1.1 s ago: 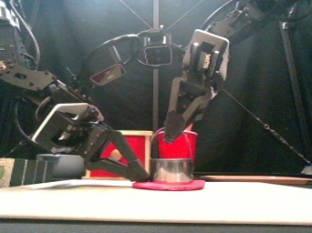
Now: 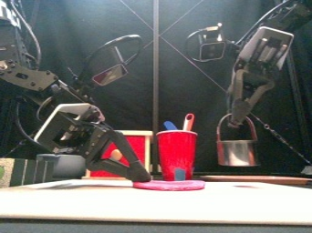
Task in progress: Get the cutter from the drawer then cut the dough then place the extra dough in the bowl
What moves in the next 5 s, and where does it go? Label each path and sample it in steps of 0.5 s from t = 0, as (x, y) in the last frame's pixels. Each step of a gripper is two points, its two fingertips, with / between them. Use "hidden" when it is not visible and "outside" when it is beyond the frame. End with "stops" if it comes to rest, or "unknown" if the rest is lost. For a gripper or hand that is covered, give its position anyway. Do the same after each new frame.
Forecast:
metal round cutter with handle: (237, 143) (254, 163) stops
pink dough ring: (169, 185) (167, 185) (167, 185) (167, 185) (167, 185) (167, 185) (168, 185) (164, 153) (144, 102) (106, 98) (72, 115)
left gripper: (148, 181)/(150, 179) (146, 174)/(149, 172) (152, 151)/(156, 148) (156, 161)/(159, 158) (159, 175)/(161, 172) (162, 183)/(163, 180) (162, 183)/(163, 181) (159, 146)/(161, 144) (141, 88)/(143, 86) (105, 85)/(106, 83) (74, 102)/(76, 101)
right gripper: (234, 124)/(233, 126) (242, 133)/(237, 137) (224, 129)/(220, 130) (218, 130)/(215, 129) (217, 135)/(214, 134) (215, 139)/(212, 138) (214, 140)/(211, 139) (212, 139)/(209, 138) stops

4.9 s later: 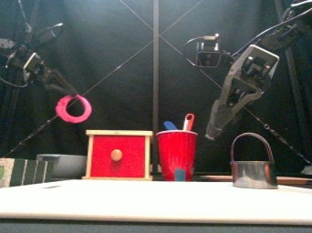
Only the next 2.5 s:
pink dough ring: (74, 108) (65, 140) (69, 153) hidden hidden hidden
left gripper: (75, 96)/(77, 94) (68, 126)/(71, 125) (69, 134)/(74, 130) (66, 136)/(74, 130) (86, 108)/(90, 101) (98, 92)/(100, 84)
right gripper: (210, 139)/(207, 138) (210, 139)/(207, 138) (210, 139)/(207, 138) (209, 139)/(206, 138) (185, 103)/(183, 111) (171, 83)/(170, 95)

